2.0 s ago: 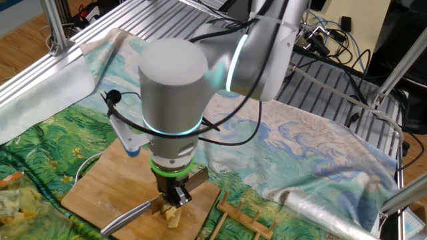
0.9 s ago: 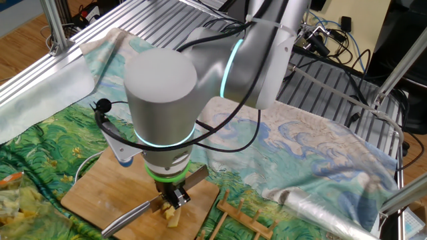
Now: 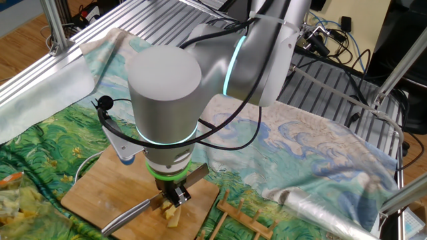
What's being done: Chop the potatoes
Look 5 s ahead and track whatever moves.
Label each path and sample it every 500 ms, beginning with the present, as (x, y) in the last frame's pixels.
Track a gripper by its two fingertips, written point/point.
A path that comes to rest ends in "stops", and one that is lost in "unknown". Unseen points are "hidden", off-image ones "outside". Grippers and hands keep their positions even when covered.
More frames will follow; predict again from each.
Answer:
gripper: (172, 198)/(171, 197) (173, 200)/(173, 200) (172, 202)/(172, 201) (171, 202)/(171, 201) (171, 200)/(171, 200) (170, 207)/(169, 206) (174, 202)/(173, 201) (173, 201)/(173, 200) (175, 201)/(175, 200) (172, 205)/(171, 205) (174, 205)/(173, 205)

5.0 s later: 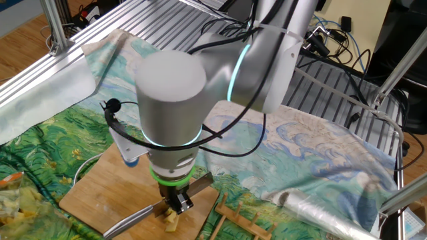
steel kitchen knife: (161, 207) (161, 205) (163, 205) (163, 201) (163, 203) (164, 201) (166, 201) (168, 203) (167, 201) (162, 196) (159, 193)
gripper: (174, 205)/(173, 205) (174, 204)/(174, 204) (175, 203)/(175, 202) (177, 200)/(176, 199) (176, 199)/(176, 199) (177, 200)/(177, 200) (180, 200)/(180, 199) (183, 202)/(183, 201) (181, 198)/(181, 198) (174, 191)/(174, 191) (172, 190)/(172, 190)

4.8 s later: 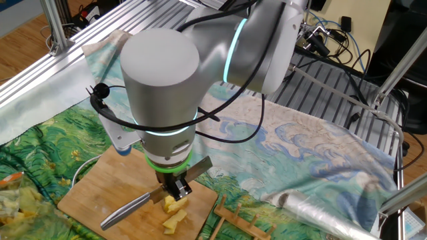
steel kitchen knife: (159, 193) (159, 192) (159, 191) (160, 195) (161, 199) (161, 199) (159, 202) (155, 207) (154, 205) (154, 203) (153, 201)
peeled potato chunk: (174, 203) (174, 203) (174, 203) (173, 204) (173, 205) (172, 205) (170, 207) (165, 212) (165, 211) stops
gripper: (173, 190)/(172, 189) (173, 190)/(172, 189) (173, 188)/(172, 188) (174, 191)/(174, 190) (174, 198)/(174, 197) (172, 199)/(172, 198) (171, 200)/(170, 199) (165, 204)/(164, 204) (165, 203)/(164, 202) (165, 201)/(165, 200) (165, 198)/(165, 197)

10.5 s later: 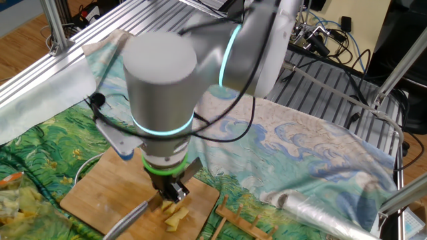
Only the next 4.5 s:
gripper: (167, 196)/(167, 196) (169, 199)/(169, 199) (168, 202)/(168, 201) (169, 201)/(169, 201) (169, 201)/(169, 201) (169, 202)/(169, 201) (169, 202)/(169, 202) (172, 205)/(168, 201) (172, 207)/(167, 202) (169, 204)/(168, 203)

